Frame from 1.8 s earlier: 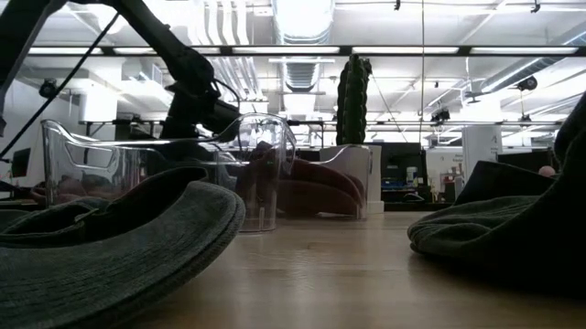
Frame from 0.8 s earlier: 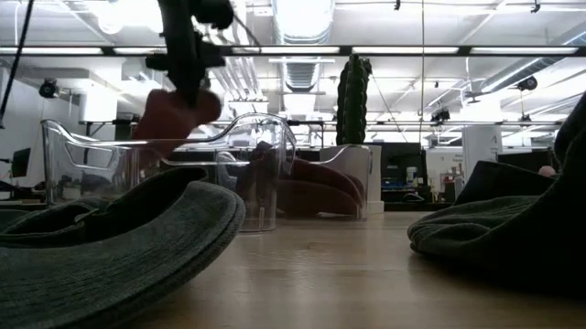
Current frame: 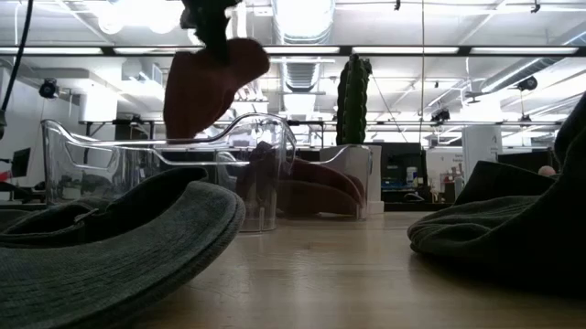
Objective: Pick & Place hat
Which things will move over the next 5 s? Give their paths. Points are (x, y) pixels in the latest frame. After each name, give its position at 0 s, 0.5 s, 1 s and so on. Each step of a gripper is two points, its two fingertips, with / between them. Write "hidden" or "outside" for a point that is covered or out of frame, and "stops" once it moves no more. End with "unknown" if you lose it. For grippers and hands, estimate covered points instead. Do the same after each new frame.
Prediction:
red baseball cap: (208, 86) (221, 44) (216, 20) (221, 18) (224, 17) (227, 16) (219, 10) (218, 5) (220, 2) hidden hidden
robot's left gripper: (227, 57)/(227, 57) (230, 7)/(230, 7) outside outside outside outside outside outside outside outside outside
robot's right gripper: outside outside outside outside outside/(301, 1) outside/(293, 2) outside outside outside outside outside

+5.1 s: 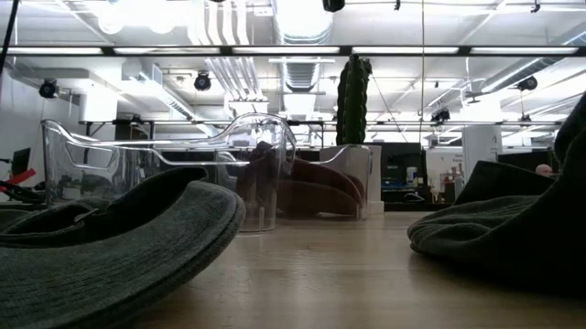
robot's right gripper: outside outside outside outside (290, 4)/(291, 4) outside outside outside outside outside outside

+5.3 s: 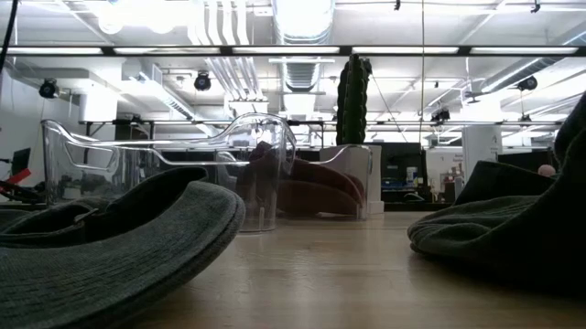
red baseball cap: hidden hidden hidden (311, 3) (337, 2) (335, 2) (328, 3) (332, 4) (323, 2) hidden (320, 1)

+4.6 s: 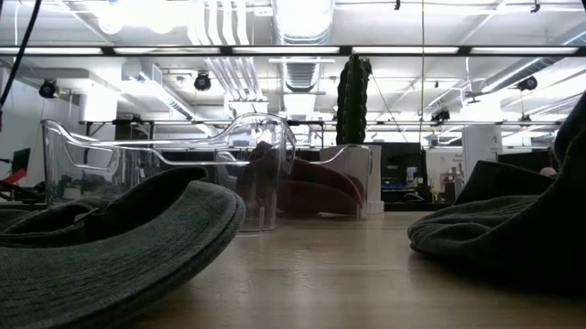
red baseball cap: hidden (320, 1) (313, 13) (301, 62) (306, 106) (324, 79) (361, 7) (394, 2) hidden hidden hidden
robot's right gripper: outside outside outside (282, 42)/(282, 42) (282, 94)/(282, 94) (289, 83)/(289, 83) outside outside outside outside outside

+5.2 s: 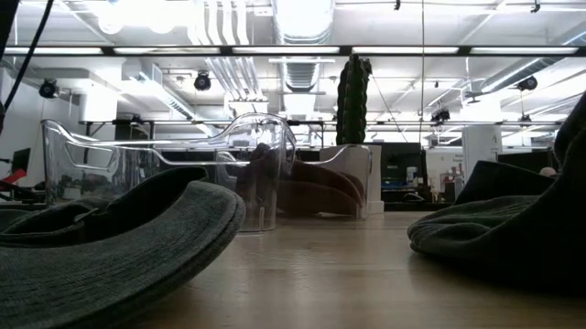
red baseball cap: hidden hidden hidden (305, 4) (279, 6) hidden hidden hidden hidden (312, 5) (309, 37)
robot's right gripper: outside outside outside outside outside outside outside outside outside outside (339, 28)/(339, 28)

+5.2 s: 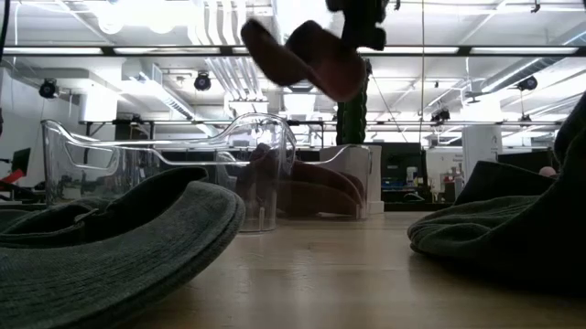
red baseball cap: (308, 59) (315, 111) (320, 153) (320, 158) stops
black baseball cap: (522, 219) (522, 219) (522, 219) (522, 219) (522, 219) (522, 219) (522, 219) (522, 219) (522, 219) (516, 196) (458, 20)
robot's right gripper: (339, 54)/(340, 55) (344, 127)/(344, 127) (342, 143)/(343, 143) (345, 74)/(353, 83) outside/(405, 8) (535, 30)/(525, 60) outside/(581, 124) outside outside outside outside

